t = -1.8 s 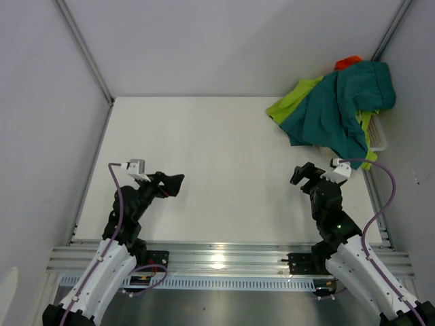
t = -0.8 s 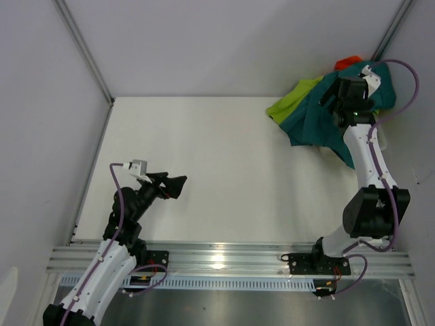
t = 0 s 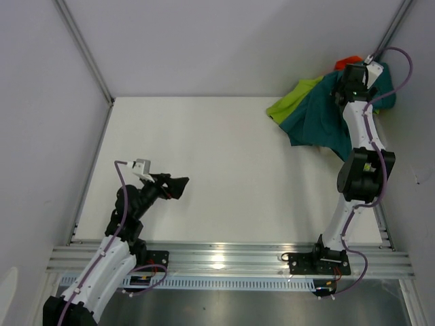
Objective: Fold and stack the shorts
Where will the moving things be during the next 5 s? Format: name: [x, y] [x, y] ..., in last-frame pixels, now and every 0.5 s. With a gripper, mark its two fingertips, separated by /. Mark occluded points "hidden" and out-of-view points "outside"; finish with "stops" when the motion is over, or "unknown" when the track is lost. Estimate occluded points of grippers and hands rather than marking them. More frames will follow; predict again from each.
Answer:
teal shorts: [338, 109] [330, 107] [293, 119] [214, 155] [205, 169] [200, 177] [199, 177] [197, 178] [196, 178] [200, 189] [202, 194]
robot's left gripper: [170, 175]/[187, 178] [172, 175]/[188, 178] [169, 174]/[186, 177] [153, 175]/[172, 174] [148, 176]/[168, 174] [163, 176]/[182, 177] [176, 169]/[198, 172] [176, 173]/[198, 177] [190, 181]/[211, 194] [194, 176]/[214, 190] [203, 179]/[203, 179]
robot's right gripper: [342, 95]/[358, 105] [355, 78]/[355, 78] [317, 51]/[317, 51] [219, 100]/[219, 100] [180, 169]/[191, 165] [221, 164]/[234, 163] [208, 171]/[218, 173] [205, 175]/[212, 179] [208, 171]/[208, 171] [207, 164]/[207, 164] [210, 173]/[210, 173]

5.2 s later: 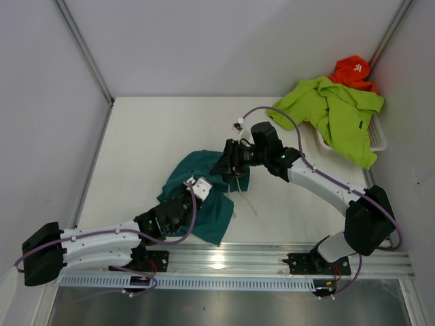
teal shorts: [202, 194] [202, 195] [202, 195] [202, 195] [196, 195] [193, 196] [195, 195] [194, 194] [193, 194] [190, 194] [183, 192]
robot's left gripper: [206, 180]/[206, 180] [194, 177]/[194, 177] [186, 174]/[186, 174] [203, 184]/[212, 191] [213, 198]/[222, 210] [214, 214]/[222, 226] [217, 214]/[225, 224] [213, 212]/[213, 212] [212, 194]/[219, 199] [192, 196]/[212, 206] [184, 196]/[207, 206]
robot's right gripper: [210, 172]/[216, 174] [237, 172]/[251, 174] [243, 185]/[260, 183] [241, 181]/[254, 180] [239, 186]/[245, 185] [239, 186]/[239, 186] [241, 188]/[241, 188] [246, 185]/[246, 185] [237, 188]/[248, 186] [220, 188]/[234, 189] [211, 181]/[218, 184]

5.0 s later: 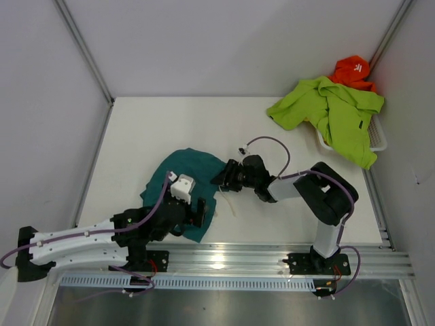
teal shorts: [183, 192] [181, 190] [189, 192] [221, 192] [230, 191] [230, 191] [227, 193] [218, 202] [215, 204] [213, 204] [210, 203]
robot's left gripper: [184, 196]/[207, 206] [189, 192]/[210, 204] [198, 194]/[217, 211] [213, 191]/[230, 214] [231, 197]/[242, 215] [239, 191]/[250, 207] [234, 184]/[234, 184] [192, 160]/[192, 160] [202, 170]/[202, 170] [197, 167]/[197, 167] [193, 165]/[193, 165]
robot's right gripper: [211, 181]/[218, 184] [203, 169]/[206, 170] [212, 157]/[212, 157] [240, 153]/[240, 153] [245, 159]/[245, 159] [246, 159]/[246, 159] [249, 157]/[249, 157] [246, 165]/[265, 170] [243, 187]/[259, 177] [238, 201]/[254, 186] [235, 207]/[249, 192]

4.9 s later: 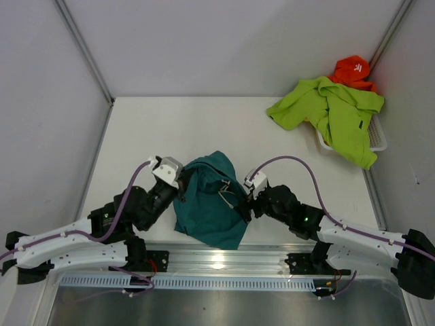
teal shorts: [211, 204] [207, 202] [188, 187] [197, 195] [210, 152] [211, 121] [209, 144] [208, 167] [203, 174] [210, 200] [213, 206]
robot's left gripper: [194, 166]/[194, 166] [184, 159]/[184, 159] [111, 131]/[111, 131] [158, 157]/[158, 157] [179, 100]/[179, 100] [149, 46]/[149, 46] [133, 54]/[133, 54] [140, 79]/[140, 79] [129, 122]/[129, 122] [140, 138]/[140, 138] [183, 134]/[183, 134]
robot's right gripper: [235, 207]/[249, 191] [245, 193]/[245, 193] [243, 174]/[243, 174] [244, 181]/[244, 181] [243, 105]/[243, 105] [269, 55]/[269, 55] [269, 67]/[269, 67] [263, 86]/[263, 86] [280, 144]/[280, 144] [283, 169]/[283, 169] [247, 151]/[247, 151]

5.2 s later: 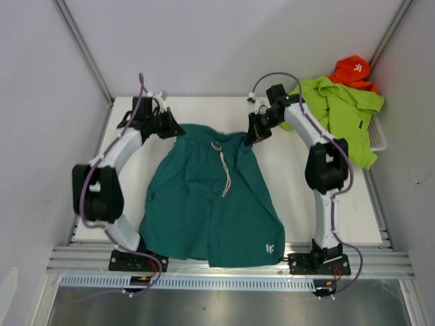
teal shorts: [211, 202] [221, 153] [222, 149] [222, 149] [222, 149] [222, 149] [222, 150] [235, 164] [239, 170] stops
robot's left gripper: [184, 132]/[184, 132] [177, 99]/[194, 94] [186, 113]/[207, 111] [159, 133]/[179, 127] [134, 132]/[153, 119] [98, 125]/[117, 107] [99, 126]/[119, 109] [112, 135]/[131, 120] [133, 144]/[151, 130] [135, 141]/[152, 128] [148, 145]/[165, 133]
robot's right gripper: [247, 145]/[247, 145] [271, 118]/[289, 119] [262, 126]/[279, 125] [223, 180]/[240, 174] [178, 189]/[192, 181] [158, 191]/[170, 181] [164, 186]/[164, 186] [209, 233]/[213, 227] [202, 260]/[212, 243] [195, 247]/[208, 233] [210, 247]/[210, 247]

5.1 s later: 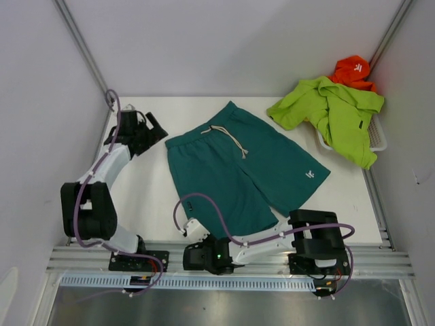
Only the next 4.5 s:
teal shorts: [239, 172] [240, 176] [241, 177] [243, 179] [232, 182] [203, 194] [195, 195] [204, 187] [213, 182] [215, 179]
robot's left gripper: [150, 147]/[167, 134] [163, 156]/[178, 146] [166, 157]/[177, 148] [171, 153]/[172, 152] [161, 150]/[161, 150] [126, 146]/[126, 146] [129, 135]/[129, 135] [140, 127]/[140, 127] [152, 120]/[152, 120] [149, 113]/[149, 113]
robot's right gripper: [210, 247]/[210, 247] [215, 257]/[215, 257] [215, 259]/[215, 259] [214, 260]/[214, 260] [203, 264]/[203, 264] [172, 281]/[172, 281] [201, 223]/[201, 223] [236, 194]/[236, 194] [261, 187]/[261, 187] [259, 188]/[259, 188]

